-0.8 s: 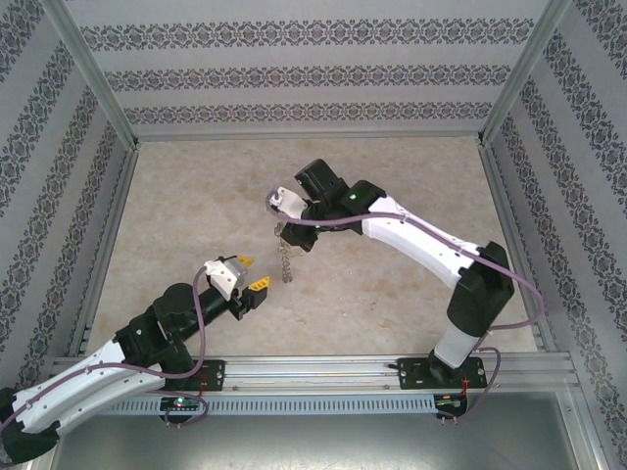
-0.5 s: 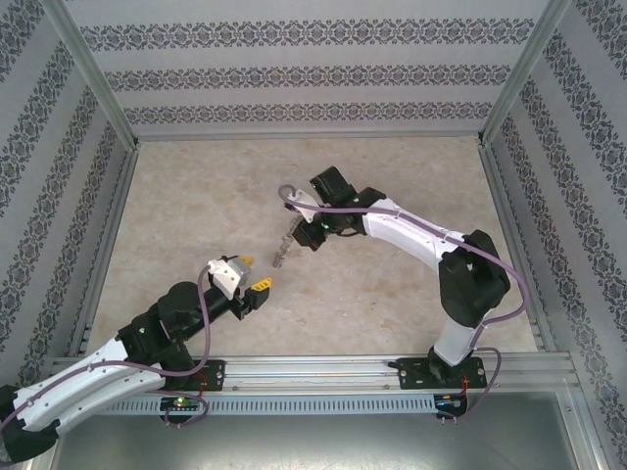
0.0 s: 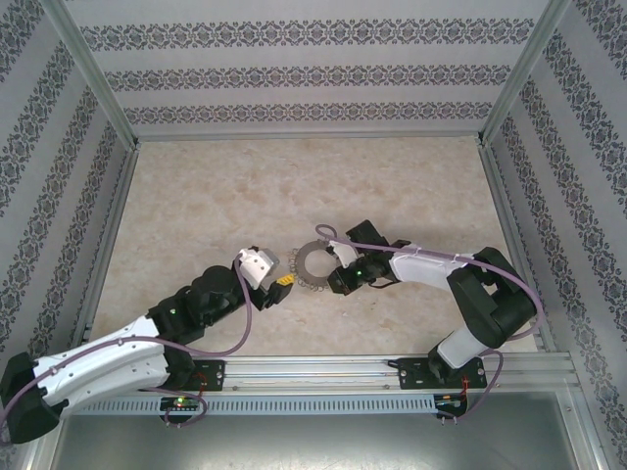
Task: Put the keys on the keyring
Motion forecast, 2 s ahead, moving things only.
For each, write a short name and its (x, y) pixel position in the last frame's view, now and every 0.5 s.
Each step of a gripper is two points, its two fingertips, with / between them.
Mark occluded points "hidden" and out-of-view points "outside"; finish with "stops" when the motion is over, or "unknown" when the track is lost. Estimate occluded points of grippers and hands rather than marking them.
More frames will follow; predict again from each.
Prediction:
robot's left gripper: (273, 255)/(292, 275) (253, 236)/(285, 251) (188, 225)/(225, 221) (170, 222)/(206, 217) (181, 228)/(215, 227)
robot's right gripper: (330, 285)/(332, 285) (336, 254)/(362, 239) (411, 222)/(447, 223) (402, 224)/(435, 223) (405, 212)/(437, 211)

